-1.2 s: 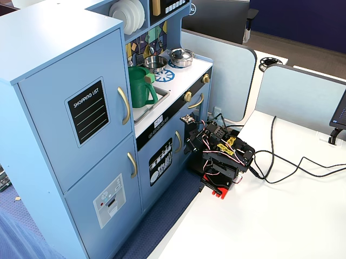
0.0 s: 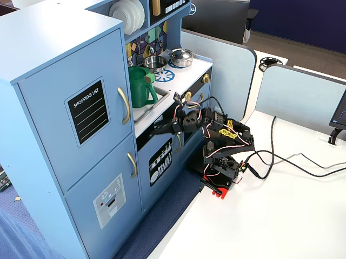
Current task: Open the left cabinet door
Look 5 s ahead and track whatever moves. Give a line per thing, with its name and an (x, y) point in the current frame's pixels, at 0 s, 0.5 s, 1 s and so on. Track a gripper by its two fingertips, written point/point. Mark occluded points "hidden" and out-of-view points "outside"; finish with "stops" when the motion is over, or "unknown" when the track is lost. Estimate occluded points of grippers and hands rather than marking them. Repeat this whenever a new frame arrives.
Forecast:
blue cabinet door with shopping list: (83, 108) (83, 108) (83, 108) (88, 110) (91, 112) (90, 111) (93, 114) (97, 118) (102, 122) stops
black robot gripper: (151, 134)/(152, 132) (140, 129)/(141, 121) (129, 124)/(130, 110) (128, 130)/(126, 115) (141, 125)/(139, 110) (144, 114)/(147, 100) (147, 114)/(150, 102) (151, 117)/(153, 107) (156, 121)/(156, 112) (174, 141)/(174, 137) (185, 154)/(184, 152)

